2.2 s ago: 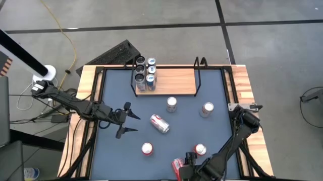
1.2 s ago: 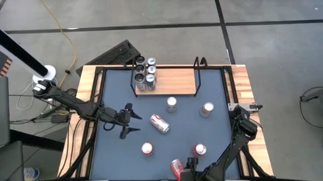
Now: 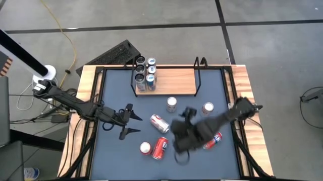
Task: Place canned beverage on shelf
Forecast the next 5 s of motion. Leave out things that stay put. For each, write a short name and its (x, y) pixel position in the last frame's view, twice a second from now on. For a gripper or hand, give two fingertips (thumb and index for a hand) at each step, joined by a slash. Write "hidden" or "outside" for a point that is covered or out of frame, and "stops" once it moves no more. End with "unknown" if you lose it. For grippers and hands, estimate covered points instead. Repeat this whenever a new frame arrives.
robot's left gripper: (143, 121)/(141, 131) (141, 120)/(139, 130) (142, 114)/(141, 124) stops
robot's right gripper: (176, 129)/(180, 116) (175, 106)/(171, 94) (174, 105)/(169, 95) (173, 108)/(167, 99) (173, 106)/(167, 97) (175, 106)/(169, 98) (175, 107)/(169, 99) (167, 107)/(170, 98) (161, 106)/(166, 98) (168, 112)/(164, 102) (170, 109)/(164, 100)

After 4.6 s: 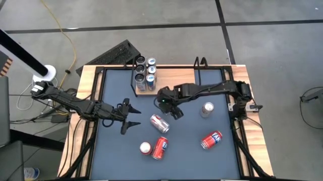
silver Diet Coke can: (167, 107) (167, 107) (167, 107) (167, 106) (167, 104) (167, 97) (166, 86) (165, 75) (164, 69) stops
robot's right gripper: (168, 111)/(163, 101) (168, 108)/(163, 99) (168, 109)/(163, 101) (169, 108)/(164, 100) (166, 107)/(166, 98) (167, 100)/(168, 91) (166, 81)/(168, 73) (167, 75)/(169, 67) (166, 72)/(168, 64) (164, 72)/(165, 64) (163, 73)/(165, 63)

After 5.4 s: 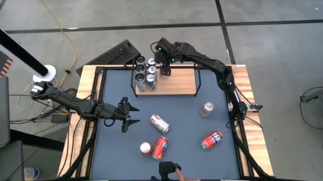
hand on the right: (169, 180)/(177, 168) (179, 180)/(191, 175) (176, 180)/(189, 174) (174, 180)/(186, 170) outside outside outside outside (169, 180)/(179, 178) outside (169, 172)/(178, 159)
robot's right gripper: (160, 67)/(162, 57) (170, 66)/(172, 59) (171, 68)/(171, 67) (168, 65)/(168, 65) (167, 72)/(167, 72) (159, 72)/(159, 72) (157, 70)/(157, 70) (161, 69)/(161, 69) (164, 73)/(164, 73) (164, 55)/(164, 55) (162, 54)/(162, 54)

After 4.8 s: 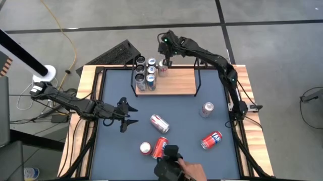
hand on the right: (169, 171)/(179, 159) (168, 172)/(177, 160) (168, 174)/(178, 162) (169, 176)/(179, 164) (171, 175)/(181, 164) (178, 172)/(189, 162) (175, 173)/(185, 163) (172, 175)/(183, 165) (174, 174)/(186, 163) outside outside
robot's right gripper: (164, 52)/(164, 52) (162, 55)/(162, 55) (162, 58)/(162, 58) (164, 62)/(164, 62) (163, 61)/(163, 61) (173, 57)/(173, 57) (168, 58)/(168, 58) (167, 63)/(167, 63) (170, 58)/(170, 58) (166, 72)/(166, 72) (162, 71)/(162, 71)

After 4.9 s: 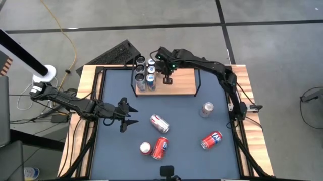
hand on the right: outside outside outside (169, 180)/(179, 173) (172, 173)/(181, 163) (172, 170)/(179, 158) (168, 174)/(175, 162) (168, 176)/(178, 165) (170, 178)/(180, 169) (173, 180)/(183, 174) outside
robot's right gripper: (162, 73)/(162, 73) (164, 67)/(164, 67) (161, 70)/(161, 70) (164, 68)/(164, 68) (170, 65)/(170, 65) (163, 52)/(163, 52) (158, 58)/(158, 58) (162, 62)/(162, 62) (164, 63)/(164, 63) (163, 61)/(163, 61) (182, 85)/(182, 83)

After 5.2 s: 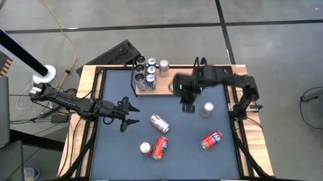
silver Diet Coke can: (207, 110) (207, 110) (207, 110) (207, 110) (207, 110) (207, 110) (207, 110) (200, 104) (193, 98) (174, 89) (169, 81)
robot's right gripper: (181, 100)/(181, 96) (202, 108)/(205, 100) (211, 107)/(217, 101) (208, 109)/(214, 102) (207, 110)/(214, 103) (205, 110)/(211, 103) (205, 112)/(211, 106) (201, 109)/(205, 104) (193, 101)/(195, 95) (175, 89)/(175, 83) (171, 83)/(169, 77)

